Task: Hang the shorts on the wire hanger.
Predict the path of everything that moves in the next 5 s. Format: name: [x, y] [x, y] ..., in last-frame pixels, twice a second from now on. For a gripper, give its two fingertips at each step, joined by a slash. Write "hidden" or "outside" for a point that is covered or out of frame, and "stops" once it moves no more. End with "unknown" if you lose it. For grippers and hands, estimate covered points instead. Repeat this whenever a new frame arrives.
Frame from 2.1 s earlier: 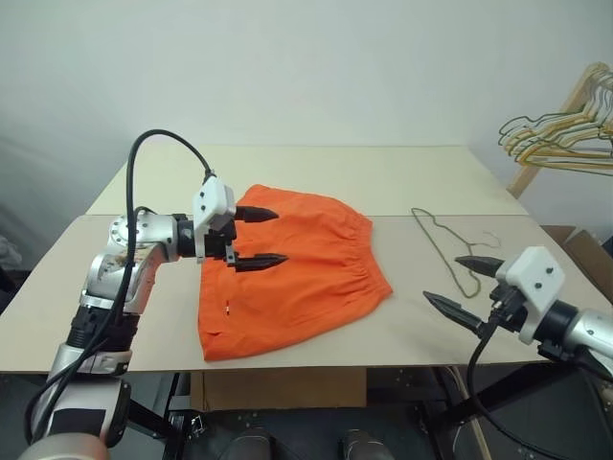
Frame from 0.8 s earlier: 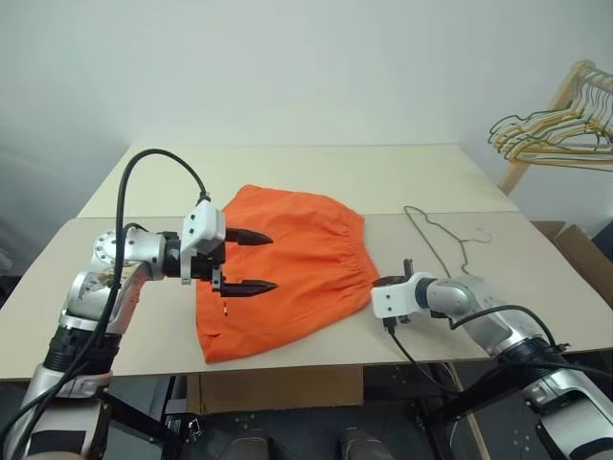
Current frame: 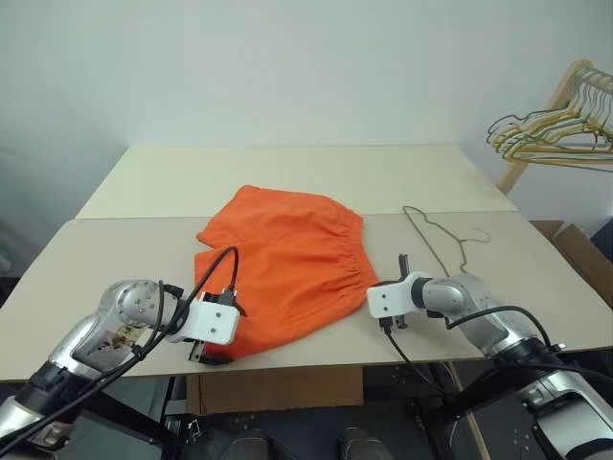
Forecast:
orange shorts: [281, 271] [281, 271] [283, 285] [282, 295] [281, 295] [269, 299] stops
olive green wire hanger: [443, 245] [443, 245] [444, 246] [442, 245] [444, 247] [434, 242] [426, 241] [420, 238] [421, 223] [414, 224] [413, 226]
left gripper: [247, 316]/[234, 360] [222, 339]/[219, 345] [217, 354]/[215, 358] [214, 361]/[211, 366] [236, 282]/[223, 334] [287, 225]/[295, 269] [288, 231]/[294, 277] [289, 231]/[295, 276] [291, 220]/[299, 265] stops
right gripper: [369, 287]/[371, 290] [369, 290]/[371, 295] [375, 319]/[376, 324] [374, 325]/[375, 330] [431, 274]/[413, 313] [459, 233]/[448, 261] [447, 244]/[439, 275] [449, 233]/[444, 261] [454, 203]/[445, 229] [434, 226]/[430, 243] [409, 235]/[403, 261]

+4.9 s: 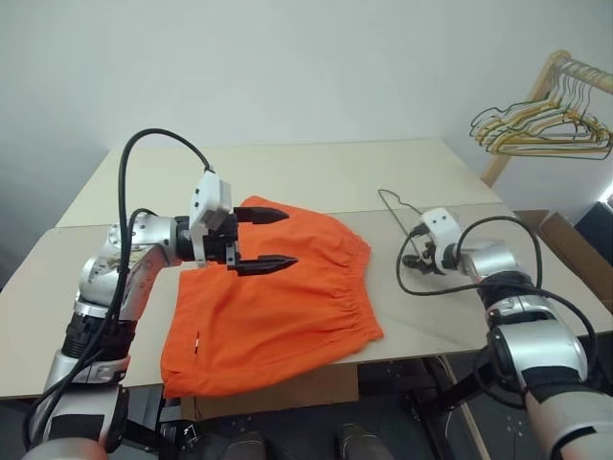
orange shorts: [268, 299] [268, 299] [273, 297] [272, 298] [265, 301] [262, 303] [257, 305] [256, 305] [255, 306] [265, 301] [276, 297]
olive green wire hanger: [414, 226] [413, 226] [414, 226] [408, 199] [379, 188] [356, 194] [352, 186] [351, 192] [336, 198] [346, 211] [346, 215]
left gripper: [289, 216]/[298, 260] [287, 223]/[295, 267] [285, 224]/[293, 268] [294, 212]/[304, 255] [285, 181]/[299, 216] [298, 199]/[306, 230] [298, 224]/[301, 245] [299, 230]/[298, 235] [284, 230]/[283, 235] [290, 235]/[289, 239] [290, 236]/[289, 242]
right gripper: [410, 233]/[402, 260] [411, 244]/[408, 264] [419, 258]/[418, 266] [444, 251]/[442, 256] [451, 227]/[449, 232] [441, 213]/[439, 218] [441, 202]/[439, 207] [437, 206]/[435, 211] [429, 217]/[414, 260] [400, 220]/[389, 254] [397, 234]/[395, 258]

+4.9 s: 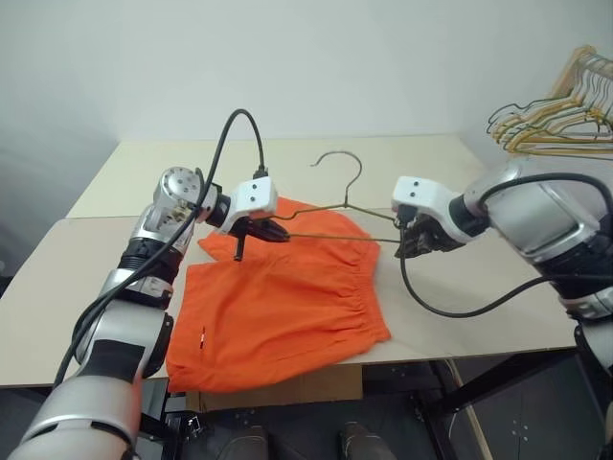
orange shorts: [276, 297] [277, 296] [274, 295] [271, 294] [268, 293] [270, 293] [272, 292] [270, 289] [275, 285] [275, 282] [272, 278]
olive green wire hanger: [346, 214] [345, 221] [376, 254] [407, 286] [433, 310] [426, 306] [419, 301] [400, 291] [389, 269] [384, 257] [358, 232]
left gripper: [290, 236]/[289, 240] [290, 235]/[287, 254] [290, 239]/[284, 268] [290, 242]/[280, 282] [289, 245]/[277, 293] [285, 245]/[274, 293] [281, 245]/[271, 293] [275, 245]/[265, 294] [274, 244]/[264, 292] [273, 238]/[264, 287] [268, 190]/[263, 239]
right gripper: [397, 227]/[395, 255] [397, 264]/[396, 269] [410, 308]/[409, 313] [423, 352]/[422, 358] [434, 382]/[432, 388] [425, 374]/[424, 380] [417, 366]/[416, 371] [400, 357]/[399, 362] [382, 322]/[381, 327] [379, 304]/[378, 308] [381, 283]/[380, 288]

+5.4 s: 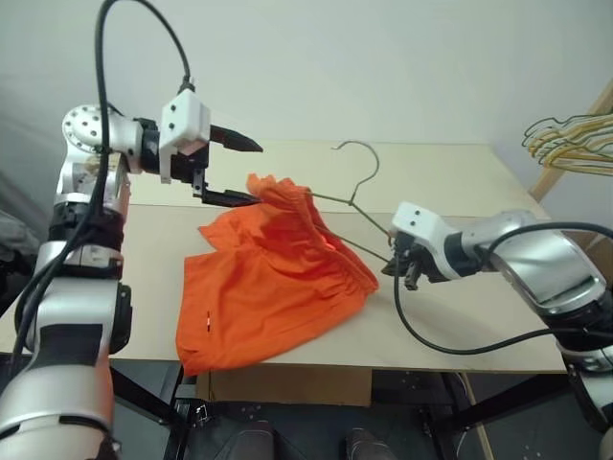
orange shorts: [270, 275] [263, 285] [263, 288] [263, 289] [261, 292] [255, 299] [251, 302] [267, 305] [300, 309] [305, 309] [308, 311]
olive green wire hanger: [338, 212] [325, 219] [326, 220] [331, 217] [337, 214] [336, 212] [334, 211] [328, 221] [317, 245] [323, 241] [326, 249]
left gripper: [263, 150]/[262, 200] [266, 195]/[259, 238] [267, 218]/[263, 239] [270, 229]/[269, 234] [275, 234]/[273, 239] [273, 237]/[271, 241] [271, 237]/[269, 241] [267, 239]/[265, 244] [261, 251]/[259, 256] [266, 249]/[264, 254] [267, 252]/[265, 257]
right gripper: [383, 267]/[381, 272] [378, 269]/[377, 274] [380, 268]/[379, 272] [414, 256]/[402, 271] [468, 252]/[438, 277] [396, 289]/[370, 309] [354, 309]/[341, 320] [361, 309]/[360, 314] [401, 300]/[401, 305] [406, 300]/[406, 305] [410, 300]/[410, 304]

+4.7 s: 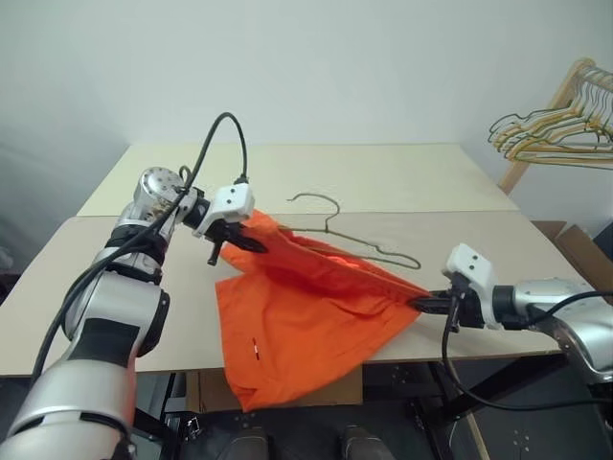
olive green wire hanger: [326, 240] [326, 252] [326, 261] [327, 269] [321, 271] [324, 271] [327, 268] [329, 262] [335, 266] [338, 264] [346, 265]
left gripper: [268, 248]/[266, 253] [266, 254]/[264, 258] [265, 258]/[263, 263] [264, 263]/[262, 267] [257, 265]/[255, 269] [260, 265]/[258, 269] [262, 265]/[260, 269] [261, 266]/[259, 270] [258, 218]/[251, 254] [254, 236]/[249, 261] [252, 240]/[251, 244]
right gripper: [408, 300]/[408, 305] [410, 300]/[410, 305] [412, 301]/[412, 306] [414, 303]/[414, 308] [407, 286]/[400, 304] [380, 241]/[365, 274] [337, 246]/[326, 269] [319, 256]/[318, 260] [328, 260]/[327, 264] [329, 258]/[329, 262] [338, 260]/[337, 264]

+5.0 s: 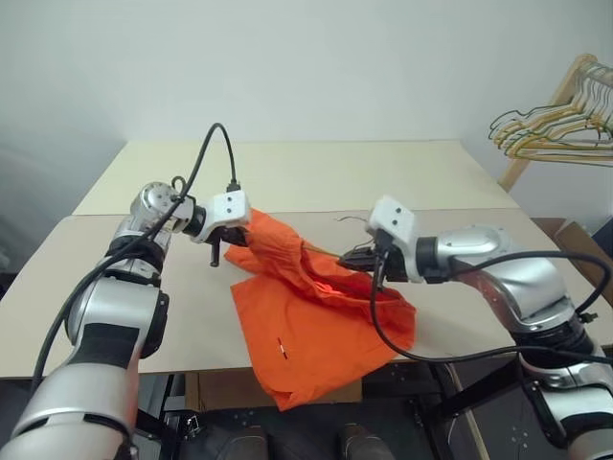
orange shorts: [317, 311] [323, 312] [333, 312] [345, 312] [347, 312] [353, 307] [359, 301] [363, 296] stops
olive green wire hanger: [346, 265] [361, 271] [374, 263] [372, 262] [373, 260] [373, 249] [373, 237] [370, 230] [369, 226] stops
left gripper: [252, 240]/[251, 244] [254, 229]/[253, 234] [249, 239]/[248, 243] [264, 203]/[259, 242] [247, 231]/[238, 269] [266, 235]/[259, 262] [293, 237]/[289, 250] [308, 236]/[306, 240] stops
right gripper: [338, 260]/[337, 264] [353, 266]/[352, 270] [364, 256]/[363, 260] [362, 259]/[361, 264] [363, 256]/[362, 260] [364, 245]/[363, 250] [366, 233]/[365, 237] [373, 228]/[371, 237] [420, 234]/[412, 262] [440, 240]/[429, 269] [420, 252]/[419, 258]

